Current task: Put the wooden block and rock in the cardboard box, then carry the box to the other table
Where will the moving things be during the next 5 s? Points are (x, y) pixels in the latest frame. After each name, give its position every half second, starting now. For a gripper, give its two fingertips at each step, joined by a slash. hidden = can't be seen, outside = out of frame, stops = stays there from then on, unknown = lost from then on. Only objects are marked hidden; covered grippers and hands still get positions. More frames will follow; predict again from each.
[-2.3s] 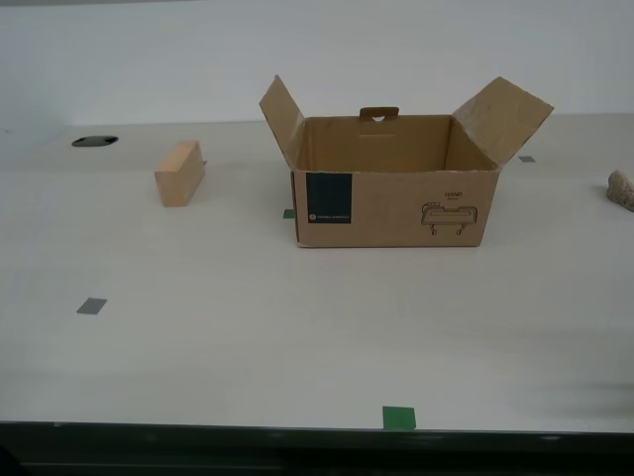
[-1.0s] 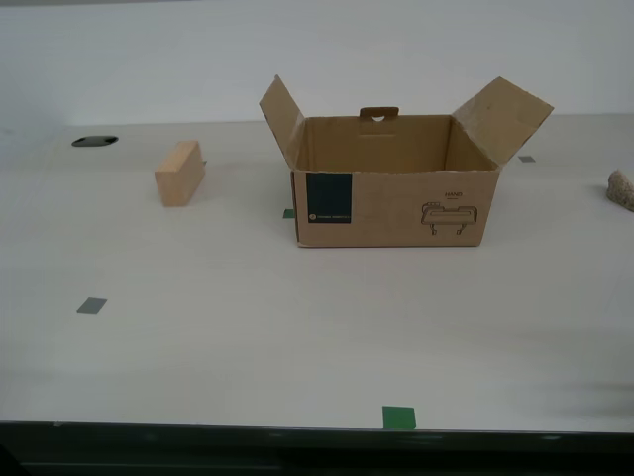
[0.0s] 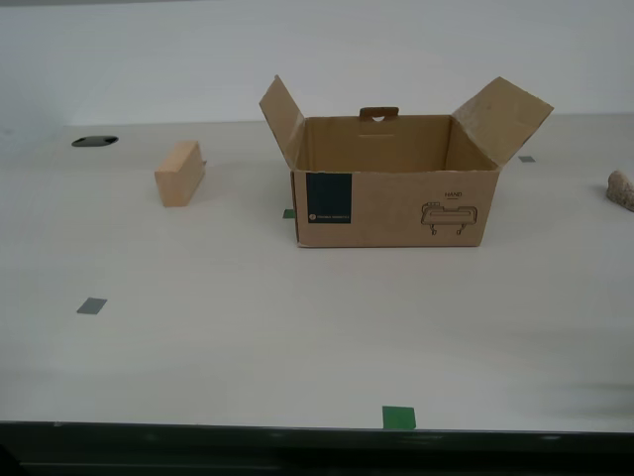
left gripper: outside outside outside outside outside outside outside outside (116, 46)/(167, 39) (133, 91)/(181, 86) (134, 91)/(182, 86)

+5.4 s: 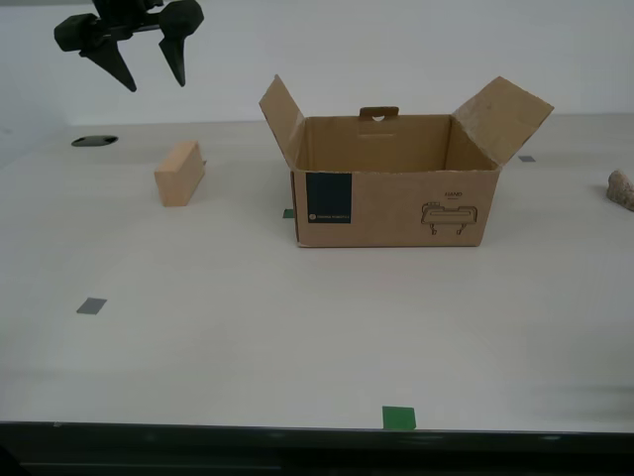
left gripper: (135, 91)/(183, 85) (134, 91)/(183, 86) (133, 92)/(182, 86) (133, 92)/(182, 86) (133, 92)/(182, 86) (132, 92)/(182, 87) (132, 92)/(181, 87) (136, 108)/(185, 104) (142, 127)/(189, 125) (148, 147)/(194, 146) (149, 144)/(195, 144)
right gripper: outside outside (630, 102)/(632, 107) (614, 136)/(632, 141) (603, 161)/(632, 164) (601, 168)/(632, 172) (598, 176)/(632, 179) (597, 182)/(632, 185) (595, 188)/(632, 190) (594, 193)/(632, 195) (596, 194)/(632, 196)

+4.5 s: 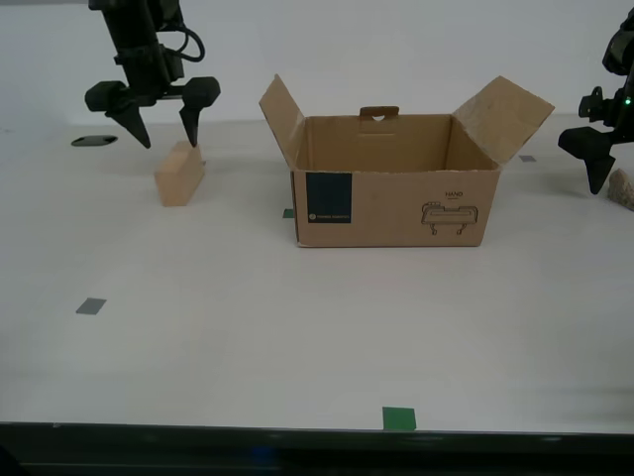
left gripper: (149, 148)/(194, 147) (149, 144)/(195, 144) (153, 148)/(198, 149) (158, 159)/(201, 159) (160, 166)/(204, 167) (161, 171)/(207, 173) (161, 171)/(207, 172) (161, 171)/(208, 172) (161, 171)/(207, 174) (160, 173)/(206, 176) (166, 171)/(196, 176)

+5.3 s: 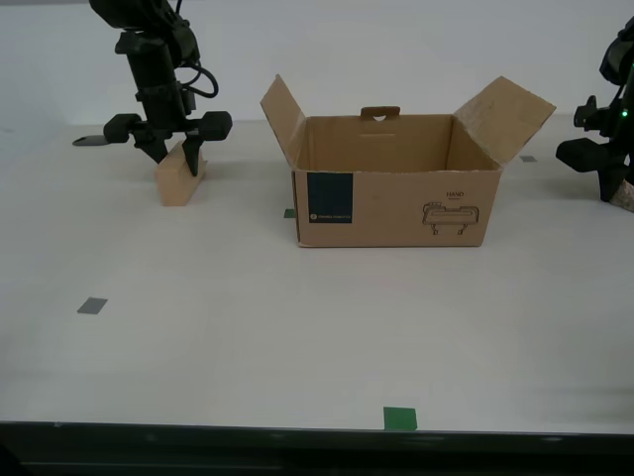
wooden block: (179, 173) (179, 157) (172, 88) (203, 28) (261, 0) (315, 0) (336, 13) (345, 44) (352, 67) stops
speckled brown rock: (624, 193) (632, 157) hidden hidden hidden hidden (493, 20) (472, 65) (454, 100) (451, 93) (450, 86)
left gripper: (167, 170)/(194, 176) (167, 152)/(195, 158) (160, 84)/(189, 91) outside outside outside outside outside (358, 61)/(369, 71) (358, 62)/(369, 72) (357, 65)/(368, 76)
right gripper: (605, 201)/(632, 191) (619, 165)/(632, 156) (632, 89)/(632, 82) outside outside outside outside outside (432, 89)/(438, 83) (429, 82)/(435, 77) (428, 75)/(434, 70)

